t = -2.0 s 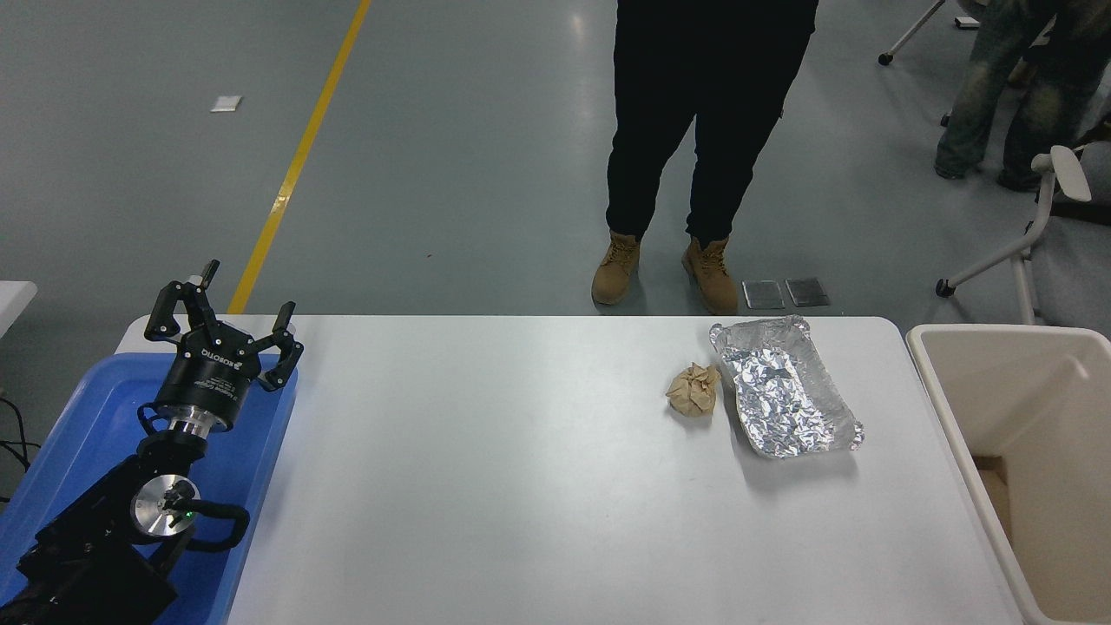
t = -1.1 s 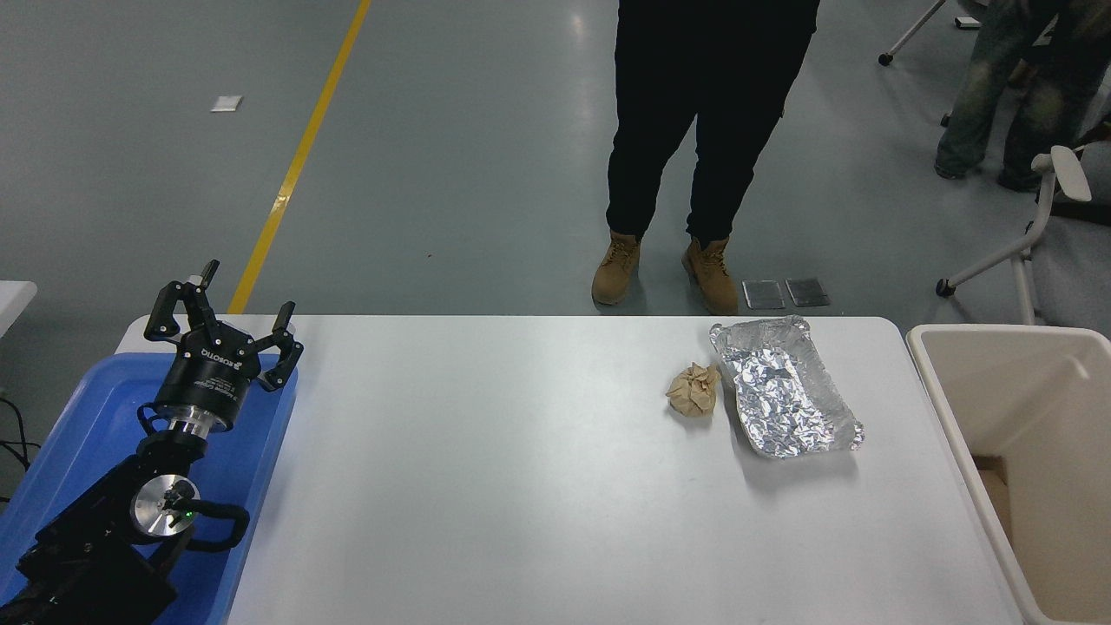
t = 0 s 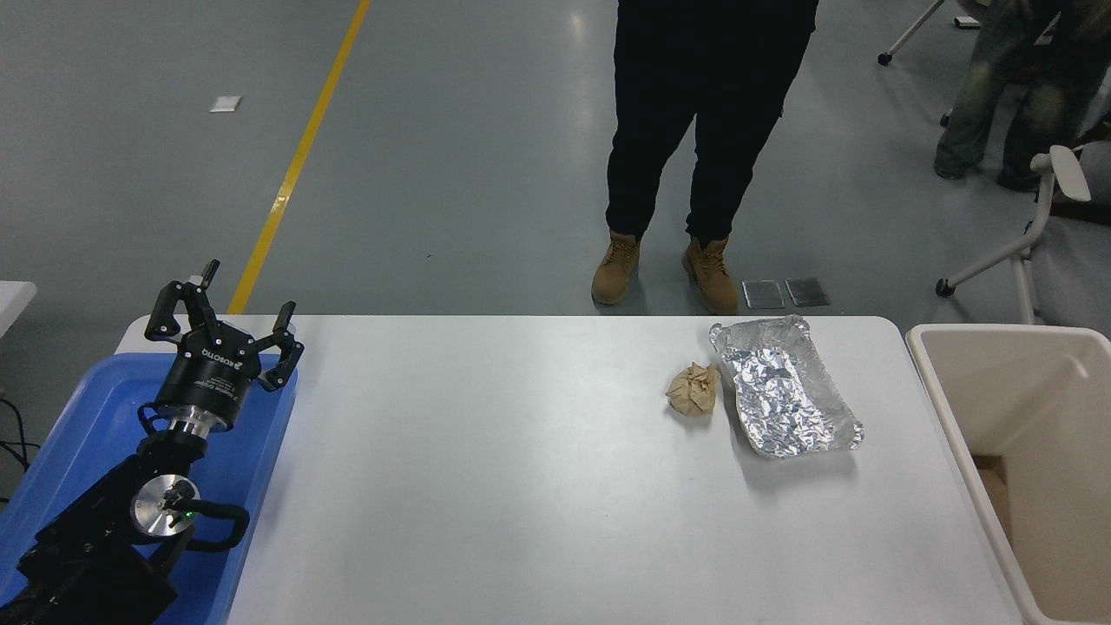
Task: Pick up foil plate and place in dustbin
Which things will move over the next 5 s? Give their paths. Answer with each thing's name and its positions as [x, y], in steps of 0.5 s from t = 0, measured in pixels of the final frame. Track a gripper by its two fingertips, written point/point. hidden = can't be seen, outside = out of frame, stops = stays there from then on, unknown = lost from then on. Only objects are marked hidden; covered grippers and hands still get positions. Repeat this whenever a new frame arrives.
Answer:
robot's right gripper: outside outside [1049, 262]/[1109, 315] [917, 230]/[986, 274] [856, 254]/[935, 294] [838, 254]/[925, 288] [860, 284]/[940, 319] [857, 357]/[928, 398] [842, 405]/[895, 463] [827, 424]/[866, 483] [804, 432]/[832, 474]

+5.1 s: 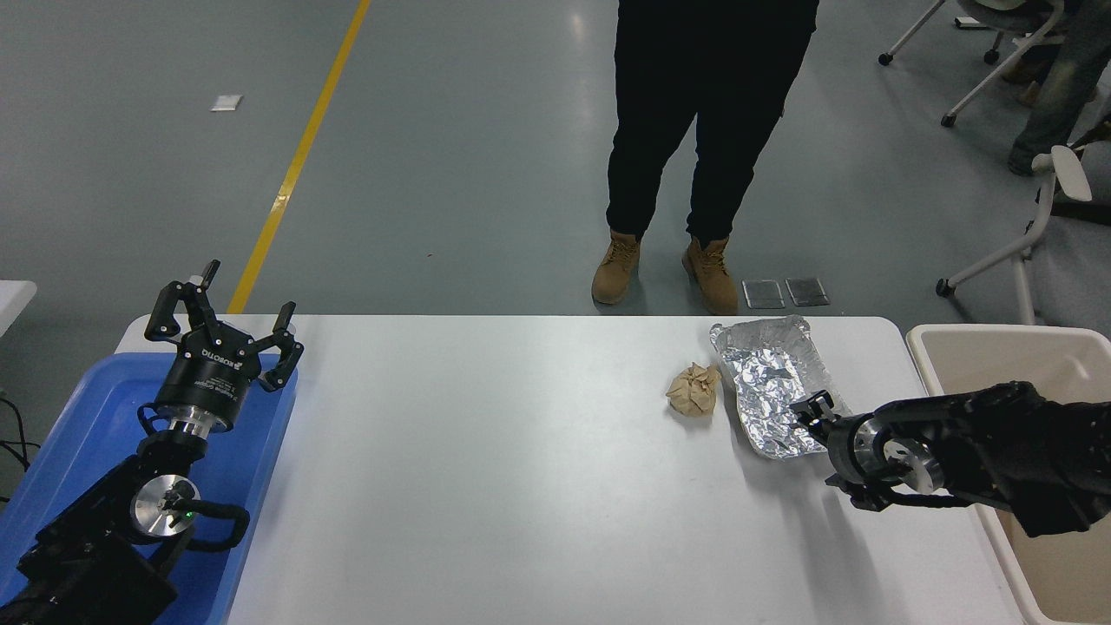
aluminium foil tray: [785, 387] [780, 387] [769, 386] [790, 352] [842, 262] [900, 172] [951, 114] [985, 127] [1090, 197] [1107, 317] [1106, 398]
crumpled brown paper ball: [693, 391] [693, 391] [667, 409] stops
robot's right gripper: [803, 440]/[821, 469] [808, 455]/[808, 455] [812, 455]/[812, 455] [842, 415]/[842, 415] [900, 326]/[900, 326] [975, 237]/[975, 237] [1022, 192]/[1022, 192] [1053, 200]/[1053, 200] outside outside outside

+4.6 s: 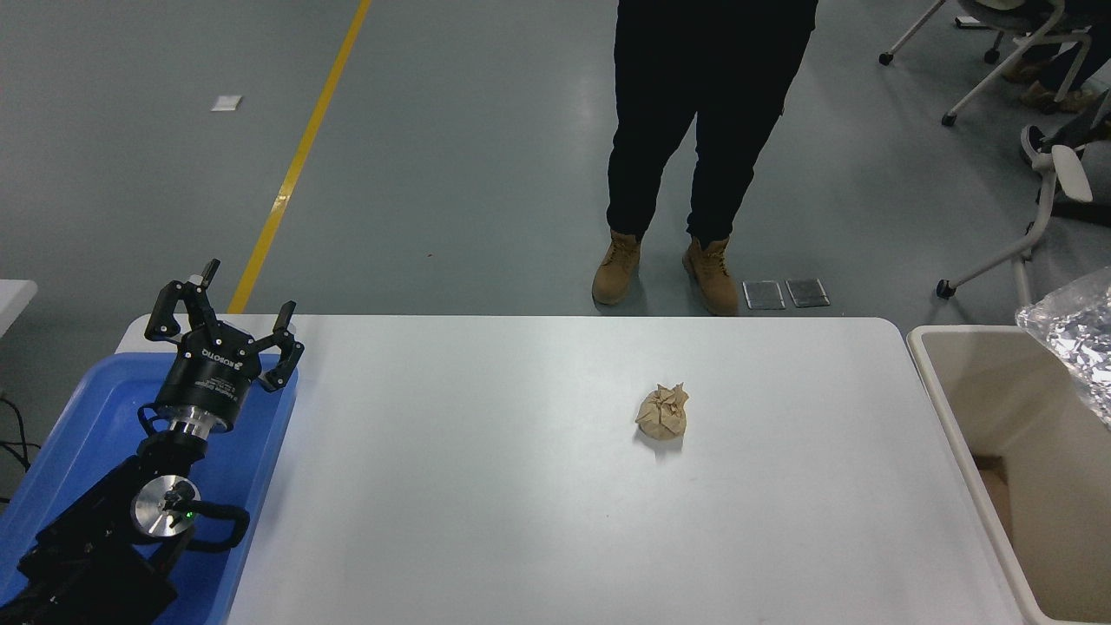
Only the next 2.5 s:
aluminium foil tray: [1108, 349] [1105, 417] hidden hidden hidden hidden
robot's right gripper: outside outside outside outside [1012, 268]/[1066, 322] [908, 241]/[970, 284]

